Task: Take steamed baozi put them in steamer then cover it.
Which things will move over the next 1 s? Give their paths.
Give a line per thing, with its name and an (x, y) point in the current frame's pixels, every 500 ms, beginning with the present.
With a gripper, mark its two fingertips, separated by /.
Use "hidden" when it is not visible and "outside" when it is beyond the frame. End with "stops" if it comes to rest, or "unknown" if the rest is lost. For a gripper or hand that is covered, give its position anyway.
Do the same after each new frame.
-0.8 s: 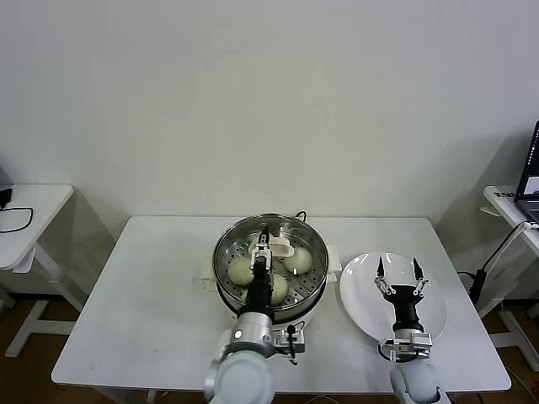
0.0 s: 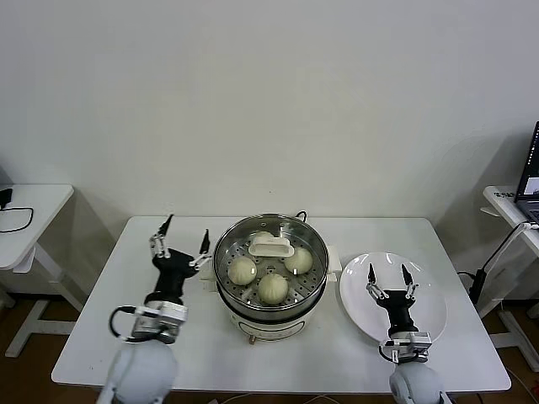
robot's left gripper: (175, 217)/(212, 233) (142, 243)/(180, 250) (141, 256)/(177, 262)

